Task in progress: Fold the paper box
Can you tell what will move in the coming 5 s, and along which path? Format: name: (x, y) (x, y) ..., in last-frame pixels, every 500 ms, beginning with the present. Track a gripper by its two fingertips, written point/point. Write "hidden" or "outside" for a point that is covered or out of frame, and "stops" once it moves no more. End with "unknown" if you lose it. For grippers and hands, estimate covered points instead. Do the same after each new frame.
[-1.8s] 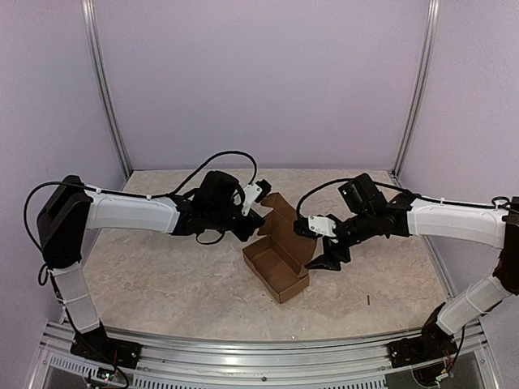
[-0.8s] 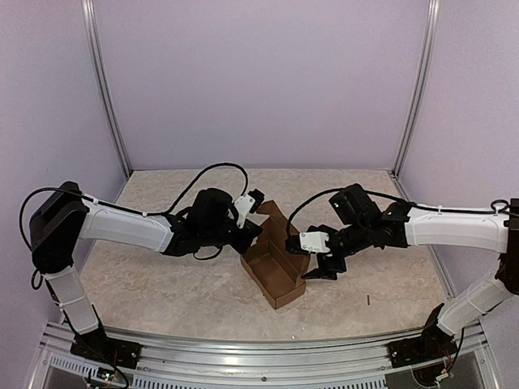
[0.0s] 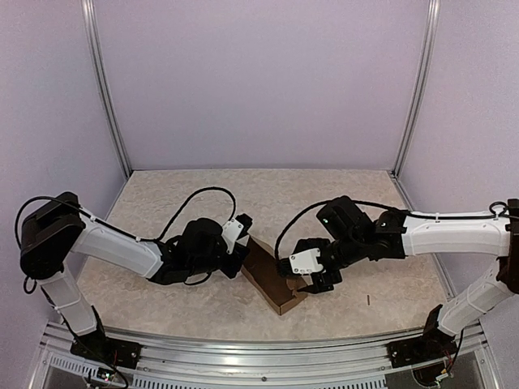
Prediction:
brown cardboard box: (274, 277) (267, 278) (258, 276) (256, 276) (255, 274) (258, 272) (262, 273) (265, 278) (264, 281) stops
robot's left gripper: (248, 251)/(249, 252) (232, 261)/(238, 266) (223, 263)/(230, 269) (216, 258)/(227, 266) (240, 239)/(244, 243) (247, 236)/(247, 237) (247, 241)/(248, 241) (234, 262)/(240, 268) (203, 264)/(214, 272) (217, 213)/(234, 210) (237, 251)/(251, 246)
robot's right gripper: (299, 290)/(291, 260) (293, 299)/(282, 269) (290, 293)/(282, 268) (288, 294)/(280, 266) (283, 293)/(278, 265) (284, 283)/(280, 257) (286, 289)/(280, 261) (291, 296)/(281, 267) (292, 302)/(279, 274) stops

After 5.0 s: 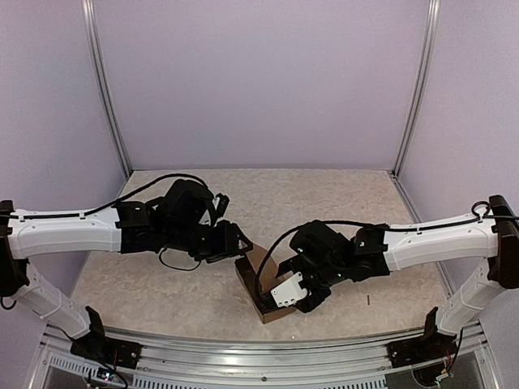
brown cardboard box: (265, 283) (267, 281) (267, 284) (268, 285) (268, 285) (268, 285) (268, 285) (268, 285) (272, 283) (283, 273) (274, 271)
robot's left gripper: (238, 252)/(252, 247) (242, 267)/(251, 265) (237, 279)/(245, 277) (234, 280)/(248, 279) (220, 250)/(235, 253) (223, 248)/(238, 255) (225, 258)/(236, 274) (214, 261)/(222, 280) (206, 244)/(221, 265) (207, 238)/(222, 258) (222, 254)/(238, 271)
robot's right gripper: (292, 304)/(278, 276) (292, 303)/(279, 275) (309, 288)/(300, 257) (298, 280)/(294, 251) (290, 273)/(289, 258) (292, 275)/(292, 266) (295, 272)/(295, 262) (292, 275)/(291, 266) (288, 280)/(287, 270) (301, 272)/(301, 261) (313, 270)/(313, 259)

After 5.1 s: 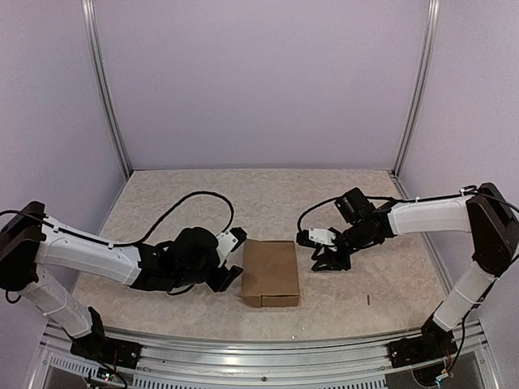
brown cardboard box: (270, 272) (281, 274) (284, 272) (297, 263) (299, 261) (299, 263) (298, 264) (297, 266) (297, 266) (298, 264) (307, 258)
robot's left gripper: (226, 255)/(242, 271) (239, 254)/(255, 269) (212, 257)/(230, 269) (224, 261)/(241, 270) (255, 252)/(272, 261) (254, 263)/(270, 275) (223, 259)/(241, 269) (224, 244)/(243, 250) (240, 249)/(260, 251) (244, 254)/(262, 256) (242, 254)/(261, 256)
robot's right gripper: (314, 268)/(314, 258) (302, 258)/(302, 246) (303, 265)/(303, 255) (314, 258)/(315, 249) (323, 259)/(324, 250) (326, 253)/(328, 243) (298, 249)/(299, 234) (295, 261)/(296, 249) (313, 241)/(315, 229) (317, 254)/(318, 245) (325, 251)/(326, 242)

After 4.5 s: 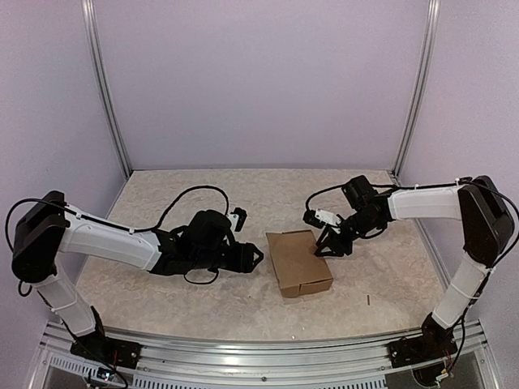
brown cardboard box: (298, 264) (307, 257) (316, 250) (319, 249) (319, 251) (319, 252) (319, 253) (319, 253) (309, 254) (296, 254) (298, 252)
robot's left gripper: (244, 254)/(262, 256) (243, 254)/(261, 256) (271, 252)/(287, 253) (280, 246)/(295, 247) (285, 238)/(300, 240) (286, 233)/(301, 236) (284, 237)/(300, 242) (268, 248)/(286, 256) (258, 230)/(276, 236) (256, 237)/(272, 242) (258, 252)/(272, 258)
robot's right gripper: (317, 254)/(319, 244) (326, 251)/(328, 242) (333, 257)/(335, 248) (329, 260)/(331, 251) (324, 267)/(326, 258) (334, 268)/(336, 259) (350, 258)/(352, 247) (350, 222)/(356, 210) (339, 251)/(343, 249) (304, 262)/(306, 260) (326, 254)/(329, 251)

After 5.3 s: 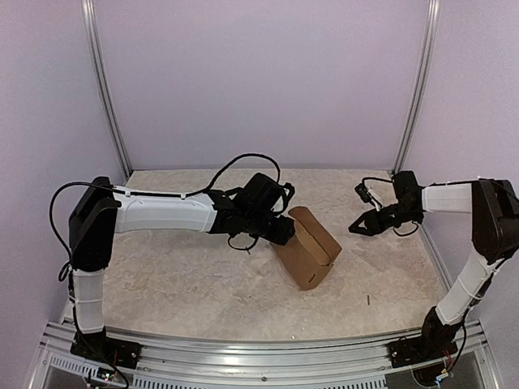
brown cardboard box: (306, 248) (318, 251) (321, 251) (314, 256) (297, 262) (283, 263) (281, 265) (272, 274) (263, 283) (256, 289) (250, 290)
robot's left gripper: (279, 228)/(293, 233) (281, 229)/(296, 236) (290, 247)/(306, 257) (254, 256)/(271, 265) (238, 251)/(256, 259) (224, 238)/(245, 246) (266, 220)/(286, 228) (277, 243)/(294, 254) (273, 250)/(288, 264) (243, 254)/(253, 274) (252, 236)/(266, 249)
robot's right gripper: (351, 229)/(356, 227) (374, 216)/(381, 213) (343, 239)/(349, 233) (337, 261)/(342, 252) (306, 288)/(307, 275) (301, 267)/(301, 251) (339, 217)/(354, 193) (337, 224)/(350, 203) (337, 230)/(349, 210) (328, 244)/(337, 221) (304, 275)/(308, 260)

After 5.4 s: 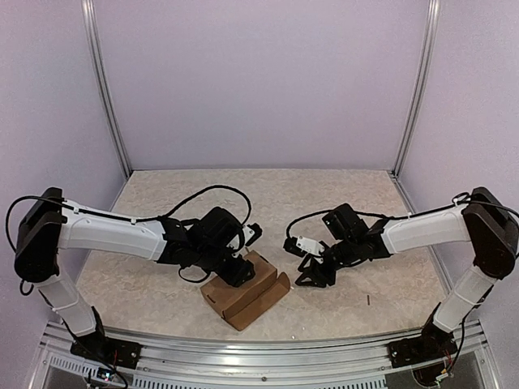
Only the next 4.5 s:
robot's left gripper: (239, 264)/(254, 276) (240, 262)/(255, 274) (239, 261)/(252, 271) (237, 265)/(250, 274) (237, 264)/(251, 273) (237, 263)/(251, 272) (237, 263)/(250, 272) (237, 262)/(250, 271) (236, 261)/(250, 271) (223, 234)/(244, 243)
robot's right gripper: (297, 283)/(300, 270) (294, 289)/(295, 281) (290, 287)/(291, 281) (287, 284)/(287, 283) (287, 282)/(287, 282) (288, 279)/(289, 277) (287, 277)/(288, 276) (287, 274)/(287, 273) stops

